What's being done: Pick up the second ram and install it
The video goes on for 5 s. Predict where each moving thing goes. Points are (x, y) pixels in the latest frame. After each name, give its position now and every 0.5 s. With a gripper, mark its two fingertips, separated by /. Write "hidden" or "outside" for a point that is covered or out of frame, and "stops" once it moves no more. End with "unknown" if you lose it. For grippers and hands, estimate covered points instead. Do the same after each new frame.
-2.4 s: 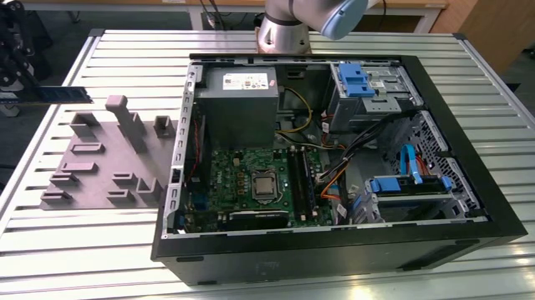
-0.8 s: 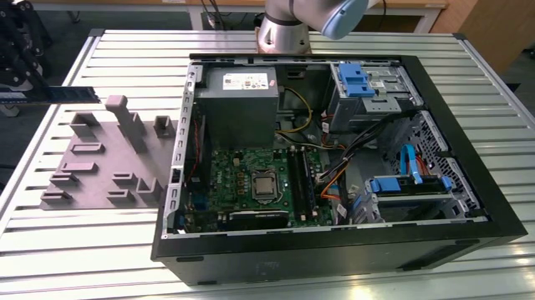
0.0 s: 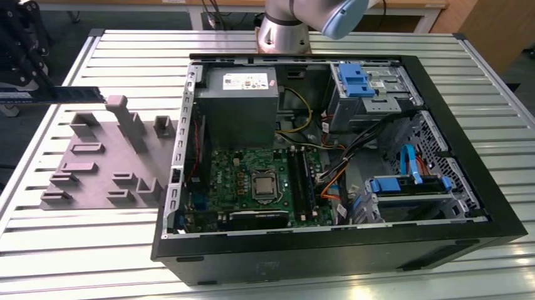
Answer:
blue RAM stick: (43, 95) (47, 95) (50, 95) (52, 95) (54, 95) (56, 95) (59, 95) (60, 95) (61, 95) stops
gripper: (49, 98)/(48, 101) (52, 98)/(51, 100) (55, 98)/(54, 100) (58, 98)/(56, 100) (61, 98)/(60, 100) (62, 98)/(61, 100) (64, 98)/(62, 100) (65, 98)/(64, 100) (67, 98)/(66, 100) stops

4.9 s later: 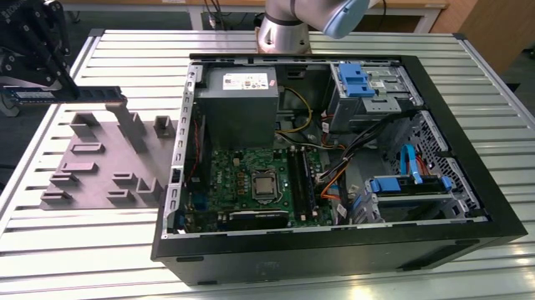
blue RAM stick: (65, 95) (67, 95) (68, 95) (69, 95) (76, 95) (77, 95) (78, 95) stops
gripper: (70, 98)/(69, 100) (72, 98)/(70, 100) (73, 98)/(72, 100) (74, 98)/(73, 100) (80, 98)/(79, 100) (81, 98)/(80, 100) (82, 98)/(81, 100) stops

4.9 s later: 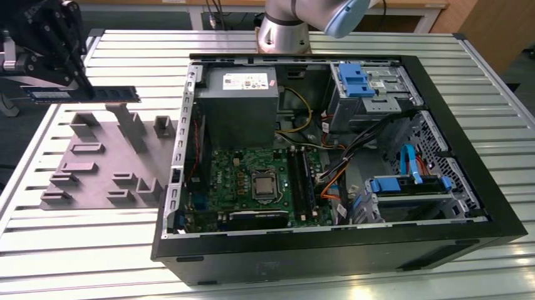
blue RAM stick: (82, 95) (83, 95) (84, 95) (85, 95) (86, 95) (87, 95) (88, 95) (89, 95) stops

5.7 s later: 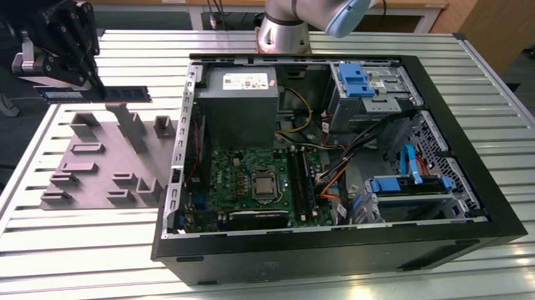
blue RAM stick: (94, 95) (96, 95) (97, 95) (99, 95) (100, 95) (101, 95) (102, 95) (104, 95) (105, 95) (108, 95) (111, 95)
gripper: (97, 98)/(97, 100) (99, 98)/(98, 100) (100, 98)/(100, 100) (102, 98)/(101, 100) (103, 98)/(102, 100) (104, 98)/(103, 100) (106, 98)/(105, 100) (107, 98)/(106, 100) (108, 98)/(107, 100) stops

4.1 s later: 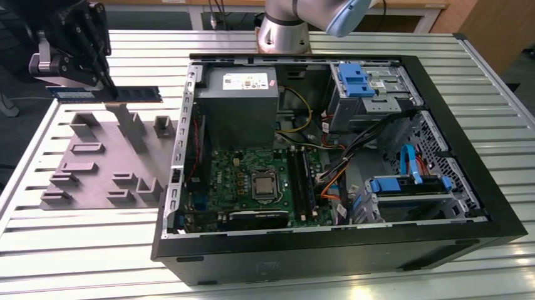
blue RAM stick: (105, 95) (108, 95) (111, 95) (114, 95) (119, 95) (124, 95) (127, 95) (131, 95) (134, 95) (136, 95) (139, 95)
gripper: (108, 98)/(108, 100) (110, 98)/(109, 100) (111, 98)/(111, 100) (115, 98)/(114, 100) (121, 98)/(121, 100) (126, 98)/(125, 100) (129, 98)/(128, 100) (132, 98)/(132, 100) (136, 98)/(135, 100) (138, 98)/(138, 100) (141, 98)/(140, 100)

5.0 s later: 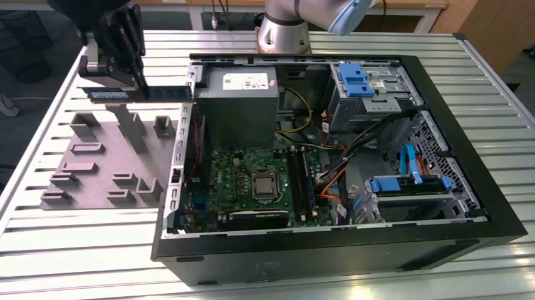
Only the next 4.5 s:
blue RAM stick: (139, 95) (142, 95) (144, 95) (146, 95) (149, 95) (152, 95) (154, 95) (157, 95) (161, 95) (164, 95)
gripper: (141, 98)/(140, 100) (144, 98)/(143, 100) (146, 98)/(145, 100) (149, 98)/(148, 100) (151, 98)/(150, 100) (154, 98)/(153, 100) (156, 98)/(156, 100) (159, 98)/(159, 100) (162, 98)/(161, 100) (165, 98)/(165, 100)

